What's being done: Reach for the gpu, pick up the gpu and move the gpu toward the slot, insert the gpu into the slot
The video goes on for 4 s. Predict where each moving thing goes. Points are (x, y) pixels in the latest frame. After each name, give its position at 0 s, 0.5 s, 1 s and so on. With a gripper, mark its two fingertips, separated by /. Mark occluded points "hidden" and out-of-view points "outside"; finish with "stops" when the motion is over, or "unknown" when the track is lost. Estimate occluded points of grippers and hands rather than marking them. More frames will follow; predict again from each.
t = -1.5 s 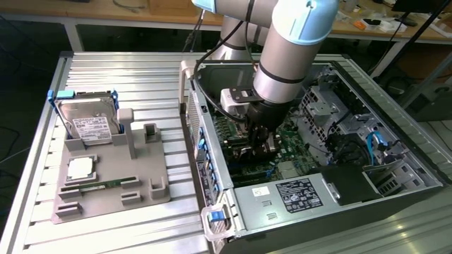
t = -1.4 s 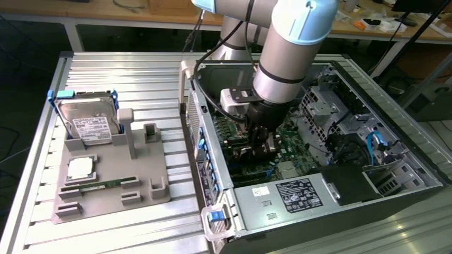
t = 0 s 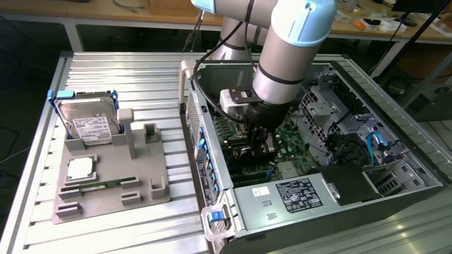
gripper: (248, 150)/(250, 156) (247, 149)/(251, 158) (248, 148)/(251, 157) (249, 147)/(252, 155) (249, 145)/(252, 154) (250, 143)/(253, 152) (250, 142)/(253, 151) (251, 144)/(253, 147) (252, 145)/(252, 145)

